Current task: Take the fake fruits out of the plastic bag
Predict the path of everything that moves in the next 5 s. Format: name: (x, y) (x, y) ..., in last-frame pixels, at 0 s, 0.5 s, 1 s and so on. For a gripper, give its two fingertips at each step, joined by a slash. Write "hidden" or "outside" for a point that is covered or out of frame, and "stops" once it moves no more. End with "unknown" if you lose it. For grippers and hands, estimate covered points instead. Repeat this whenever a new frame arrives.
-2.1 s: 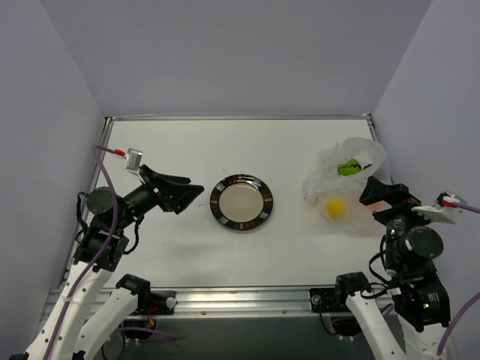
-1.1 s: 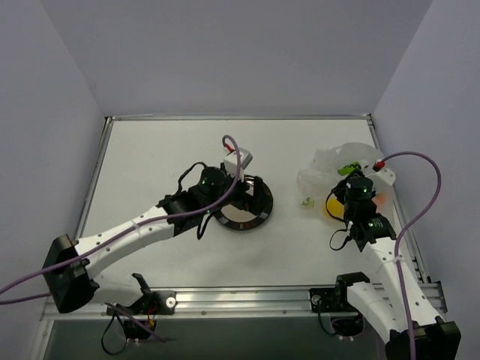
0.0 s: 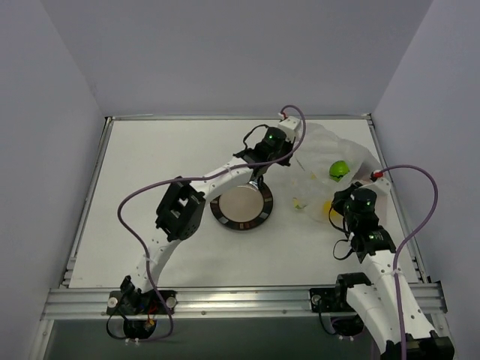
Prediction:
translucent plastic bag: (337, 174) (326, 169) (331, 173) (332, 174) (331, 172) (330, 173) (331, 176) (331, 176) (329, 176) (323, 173) (316, 173)
green striped toy watermelon: (339, 171) (315, 163) (313, 161) (316, 162) (317, 160) (318, 158) (318, 159) (320, 157) (321, 156) (322, 155) (319, 151)
yellow toy pear: (334, 209) (335, 190) (341, 181) (345, 180) (344, 180) (341, 181) (339, 182) (340, 182) (339, 181) (344, 179) (347, 181)
dark red toy fruit: (363, 173) (331, 158) (326, 153) (331, 150) (331, 151) (331, 153) (330, 155) (330, 153) hidden (338, 147) (338, 148)
robot's left gripper: (295, 153)/(295, 153) (290, 150)/(290, 150) (299, 161)/(299, 161) (306, 165)/(306, 165) (306, 151)/(306, 151) (296, 160)/(296, 160) (281, 166)/(297, 168) (325, 186)/(335, 191) (305, 164)/(324, 172) (311, 158)/(331, 169) (300, 148)/(319, 154)
robot's right gripper: (336, 194)/(336, 194) (352, 157)/(352, 157) (361, 196)/(368, 213) (372, 147)/(388, 167) (340, 176)/(341, 177) (347, 185)/(363, 202) (352, 203)/(355, 205) (352, 195)/(352, 195) (345, 194)/(345, 194) (336, 194)/(336, 194) (324, 194)/(324, 194)

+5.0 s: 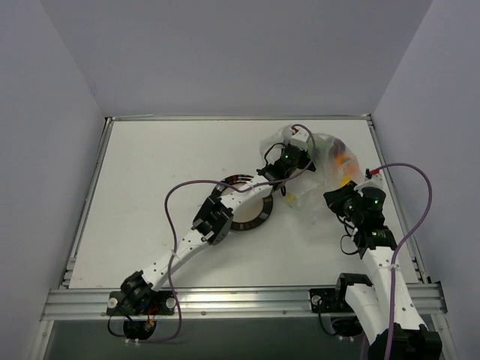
translucent plastic bag: (317, 173) (315, 174) (319, 174) (327, 174) (335, 173) (336, 176) (336, 177) (336, 179) (333, 180) (333, 179) (335, 176)
yellow toy pear: (347, 181) (348, 181) (352, 180) (356, 178) (361, 176) (357, 178) (353, 180) (350, 180) (351, 178) hidden hidden
robot's left gripper: (300, 149)/(320, 155) (312, 155)/(315, 156) (313, 158)/(313, 158) (321, 191)/(321, 191) (326, 226)/(326, 226) (319, 188)/(320, 188) (307, 197)/(327, 206) (310, 170)/(330, 186) (310, 179)/(310, 179) (313, 168)/(313, 168) (320, 175)/(320, 175)
robot's right gripper: (324, 194)/(324, 194) (324, 197)/(324, 197) (334, 195)/(334, 195) (363, 195)/(363, 195) (355, 191)/(355, 191) (365, 171)/(379, 188) (353, 174)/(356, 176) (354, 177)/(356, 178) (335, 183)/(340, 186) (316, 182)/(322, 185) (313, 167)/(333, 179)

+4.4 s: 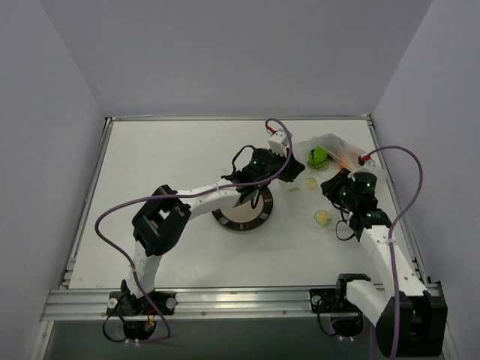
translucent plastic bag: (332, 179) (335, 177) (337, 175) (337, 174) (335, 174) (335, 168) (335, 168) (334, 169) (331, 168) stops
green striped toy watermelon: (318, 157) hidden hidden hidden (320, 165) (324, 176) (316, 192) (295, 205) (268, 217) (255, 216) (248, 208)
yellow toy pear: hidden hidden (361, 168) (361, 167) (360, 167) (353, 168) (350, 169) (350, 169) (355, 172) stops
orange toy fruit: (346, 161) (342, 157) (339, 153) (338, 151) (338, 150) (341, 154) stops
robot's left gripper: (307, 166)/(307, 166) (320, 174)/(320, 174) (317, 180)/(317, 180) (312, 180)/(312, 180) (311, 180)/(311, 180) (309, 158)/(309, 158) (309, 160)/(309, 160) (311, 159)/(311, 159) (301, 145)/(301, 145) (302, 151)/(302, 151) (297, 160)/(297, 160)
robot's right gripper: (322, 184)/(325, 186) (315, 169)/(334, 180) (310, 161)/(328, 172) (303, 159)/(321, 169) (306, 161)/(318, 169) (310, 176)/(324, 184) (304, 203)/(318, 207) (287, 211)/(300, 210) (254, 231)/(268, 226) (249, 218)/(265, 216) (240, 214)/(262, 211)

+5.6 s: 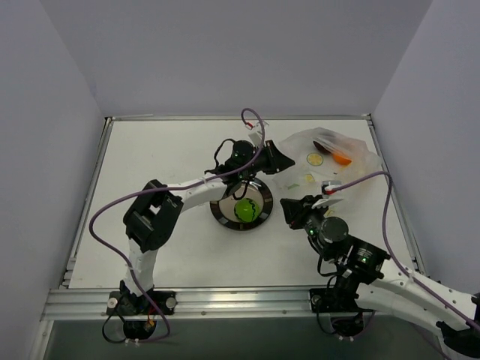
translucent plastic bag: (329, 169) (338, 175) (346, 180) (351, 181) (348, 175) (345, 171) (342, 171) (341, 179) (338, 188) (334, 185) (328, 178)
yellow toy pear: (359, 172) (356, 171) (353, 172) (350, 176) (347, 173) hidden hidden (350, 165) (338, 174) (328, 170) (333, 160)
orange toy fruit: (342, 156) (339, 159) (336, 160) (335, 160) (332, 159) (330, 157) (332, 159) (333, 166) (326, 179) (320, 187) (321, 190)
dark red toy fruit: (323, 145) (320, 151) (318, 157) (317, 161) (316, 161) hidden hidden (315, 163) (316, 167) hidden (309, 178)
robot's left gripper: (296, 161)/(296, 161) (309, 174)/(309, 174) (330, 200)/(330, 200) (332, 203)/(332, 203) (331, 207)/(331, 207) (331, 208)/(331, 208) (328, 205)/(328, 205) (323, 197)/(323, 197) (314, 181)/(314, 181) (316, 153)/(316, 153) (329, 141)/(329, 141)
robot's right gripper: (280, 200)/(281, 200) (317, 195)/(317, 195) (353, 187)/(356, 189) (348, 176)/(364, 192) (345, 163)/(360, 180) (343, 162)/(356, 178) (347, 170)/(352, 176) (339, 170)/(345, 176) (326, 183)/(332, 187) (316, 185)/(322, 186) (327, 170)/(334, 170)

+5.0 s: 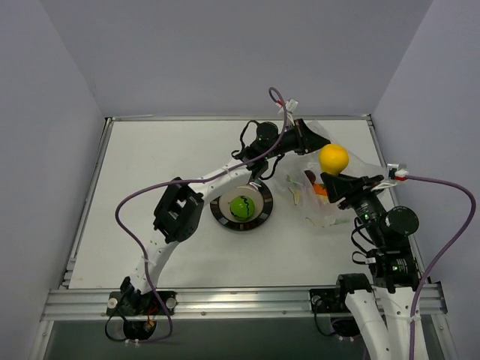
translucent plastic bag: (328, 178) (316, 175) (313, 174) (316, 177) (315, 181) (314, 188) (324, 195) (330, 195) (332, 194) (335, 192) (336, 190)
green striped toy watermelon: (242, 208) (242, 208) (241, 208) (238, 208) (232, 207) (229, 205) (228, 205) hidden hidden hidden hidden
yellow toy pear: (333, 159) (283, 189) (259, 202) (266, 197) (261, 203) (257, 205) stops
orange toy fruit: (321, 190) hidden (311, 183) (316, 180) (322, 179) (325, 180) (329, 180) (334, 178) (331, 175) (331, 172) (331, 169)
dark red toy fruit: (309, 178) (305, 177) (307, 175) (310, 170) (312, 168) (313, 168) (316, 166) (319, 165) (320, 166) (321, 166) hidden
robot's left gripper: (329, 141)/(329, 141) (315, 144)/(315, 144) (314, 141)/(314, 141) (311, 149)/(311, 149) (307, 154)/(307, 154) (305, 165)/(305, 165) (316, 186)/(316, 186) (323, 180)/(323, 180) (323, 173)/(323, 173) (320, 178)/(320, 178) (320, 180)/(320, 180)
robot's right gripper: (323, 172)/(330, 172) (269, 208)/(275, 206) (256, 212)/(264, 210) (262, 207)/(270, 206) (255, 205)/(278, 203) (294, 196)/(297, 197) (350, 180)/(358, 185) (329, 186)/(331, 187) (323, 187)/(325, 189) (333, 173)/(349, 185) (332, 166)/(352, 180)

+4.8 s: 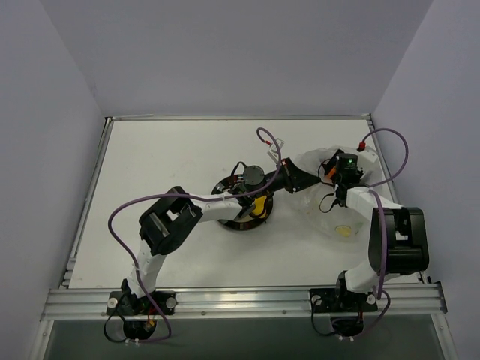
translucent plastic bag: (336, 191) (335, 188) (335, 185) (333, 175) (332, 175) (336, 177) (337, 176) (332, 174) (330, 167) (328, 166) (337, 170)
orange toy fruit: (331, 171) (331, 166) (331, 161) (330, 153) (327, 151) (324, 152) (325, 150) (327, 153) hidden (324, 159) (323, 169)
dark red toy fruit: hidden hidden (315, 155) (309, 149) (301, 148) (299, 148) (299, 149) (299, 149) (300, 147) (302, 146) (314, 146)
robot's left gripper: (321, 179)/(321, 179) (320, 181)/(320, 181) (320, 182)/(320, 182) (320, 182)/(320, 182) (319, 184)/(319, 184) (317, 188)/(317, 188) (320, 182)/(320, 182) (318, 184)/(318, 184) (318, 186)/(318, 186) (314, 188)/(314, 188) (308, 169)/(308, 169)
robot's right gripper: (331, 169)/(352, 183) (330, 160)/(349, 174) (328, 157)/(347, 170) (329, 149)/(347, 162) (333, 163)/(335, 165) (346, 162)/(358, 173) (316, 167)/(326, 173) (315, 146)/(332, 159) (314, 138)/(329, 150) (316, 141)/(328, 152) (322, 156)/(333, 168)

